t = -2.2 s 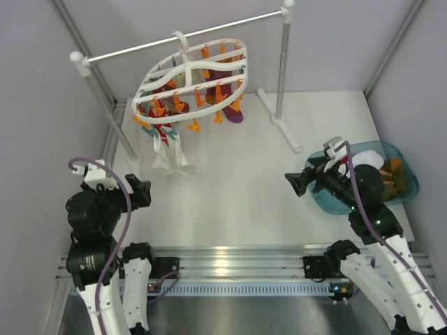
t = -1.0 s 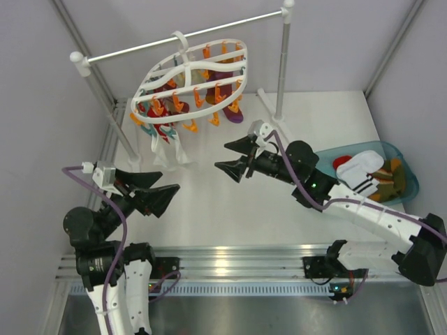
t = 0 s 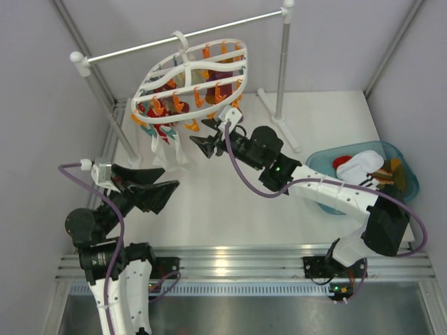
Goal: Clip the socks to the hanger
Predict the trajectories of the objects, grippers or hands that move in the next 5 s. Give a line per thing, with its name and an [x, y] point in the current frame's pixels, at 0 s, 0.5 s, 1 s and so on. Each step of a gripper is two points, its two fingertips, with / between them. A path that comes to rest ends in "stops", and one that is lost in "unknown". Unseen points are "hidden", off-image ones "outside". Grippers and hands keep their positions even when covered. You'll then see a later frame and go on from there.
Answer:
orange clip: [192, 126] [190, 126] [184, 127] [177, 125] [174, 126] [172, 127] [173, 128] [174, 127] stops
orange clip: [212, 117] hidden hidden hidden [199, 124] [196, 122] hidden hidden hidden hidden hidden
robot's left gripper: [163, 168]/[176, 179] [159, 160]/[172, 167] [147, 137]/[156, 138] [145, 130]/[153, 129] [159, 128]/[167, 126] [165, 126]/[170, 124] [168, 124]/[168, 124] [169, 122]/[169, 122] [166, 128]/[174, 125] [168, 125]/[176, 123] [168, 122]/[175, 120]
robot's right gripper: [190, 135]/[201, 121] [188, 131]/[193, 122] [182, 129]/[186, 123] [174, 128]/[179, 123] [172, 129]/[177, 124] [172, 130]/[177, 125] [173, 133]/[177, 128] [174, 132]/[176, 129] stops

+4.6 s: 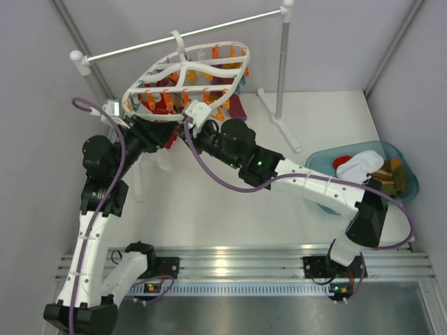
robot's left gripper: [167, 124]/[175, 121] [167, 122]/[174, 119] [165, 119]/[172, 117] [168, 117]/[168, 117] stops
robot's right gripper: [175, 130]/[177, 127] [175, 129]/[177, 126] [173, 128]/[176, 125] [173, 129]/[176, 125] [179, 164]/[194, 138] [249, 153]/[267, 133] [345, 169]/[366, 163] [364, 185]/[379, 177] [361, 193]/[373, 187] [358, 195]/[359, 195] [344, 186]/[361, 184]

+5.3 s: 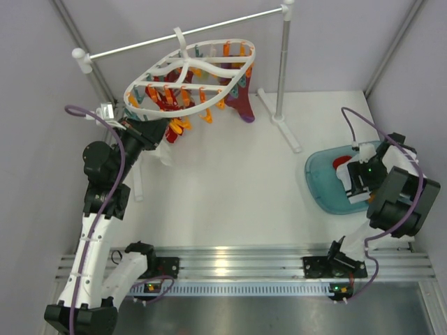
white sock with black stripes: [356, 171] [347, 175] [342, 168] [341, 170] [338, 173] [338, 173] [339, 173] [344, 167] [346, 152] [305, 130] [234, 161]
robot's right gripper: [353, 193]/[369, 190] [346, 195]/[346, 195] [329, 175]/[329, 175] [323, 183]/[335, 183] [336, 187]/[339, 168] [328, 196]/[324, 180] [328, 191]/[324, 179] [325, 183]/[325, 183] [342, 143]/[343, 142] [303, 112]/[304, 111] [228, 145]/[229, 145]

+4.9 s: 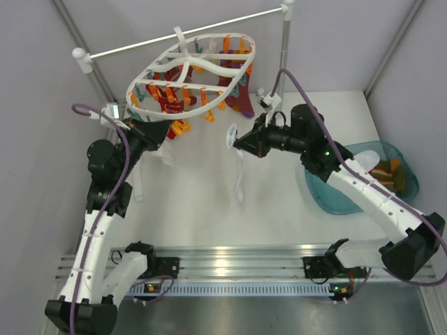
white sock with black stripes: [237, 160] [212, 174] [201, 169] [198, 166] [196, 165] [194, 163] [190, 165] [172, 163] [180, 158] stops
white oval clip hanger: [191, 76] [191, 76] [196, 74] [194, 71] [191, 71] [189, 71] [181, 77] [175, 82] stops
orange clip: [176, 128] [177, 131] [178, 131] [177, 130] [176, 130] [176, 128] [163, 126] [156, 127] [162, 129] [164, 129] [160, 128]
robot's left gripper: [168, 120]/[169, 120] [170, 123]/[171, 123] [170, 123]/[171, 123] [169, 123]/[170, 122] [169, 123]/[170, 123] [166, 124]/[171, 122] [164, 130]/[173, 126] [162, 136]/[171, 132] [165, 141]/[175, 139] [175, 149]/[184, 153] [175, 141]/[183, 144]
robot's right gripper: [235, 142]/[236, 142] [202, 156]/[203, 156] [191, 151]/[192, 151] [188, 148]/[188, 148] [184, 145]/[185, 145] [182, 143]/[183, 143] [180, 144]/[183, 143] [193, 159]/[200, 154] [203, 153]/[211, 141] [190, 142]/[198, 126] [187, 137]/[193, 123]

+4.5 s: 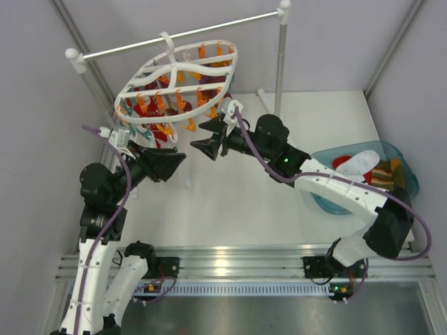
white sock with black stripes: [180, 160] [181, 161] [181, 162] [178, 161] [173, 163] [168, 160] [170, 162] [168, 161] stops
orange clip: [190, 125] [187, 126] [184, 128] [181, 129] [178, 129] [178, 128] [180, 128] stops
robot's left gripper: [175, 149]/[184, 153] [175, 141]/[183, 144] [167, 129]/[175, 130] [168, 126]/[176, 126] [171, 124]/[172, 124] [172, 124]/[173, 124] [171, 125]/[174, 125] [168, 127]/[177, 127] [169, 124]/[176, 122] [169, 122]/[177, 120] [169, 120]/[177, 119]
robot's right gripper: [190, 142]/[198, 126] [187, 137]/[193, 123] [179, 136]/[185, 124] [176, 138]/[181, 127] [174, 141]/[180, 128] [176, 136]/[182, 122] [178, 133]/[179, 130] stops

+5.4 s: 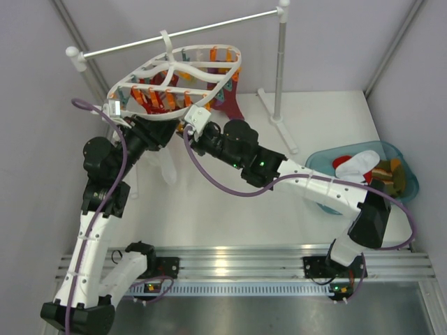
white sock with black stripes: [358, 174] [358, 174] [358, 174] [358, 174] [358, 174] [357, 173] [352, 169] [343, 177] stops
robot's right gripper: [177, 132]/[179, 128] [173, 145]/[182, 129] [215, 163]/[227, 136] [316, 164]/[335, 147] [349, 186]/[361, 178] [352, 196]/[359, 191] [342, 182]/[343, 182] [315, 183]/[321, 184] [329, 179]/[333, 165] [336, 204]/[332, 190] [333, 200]/[329, 188]

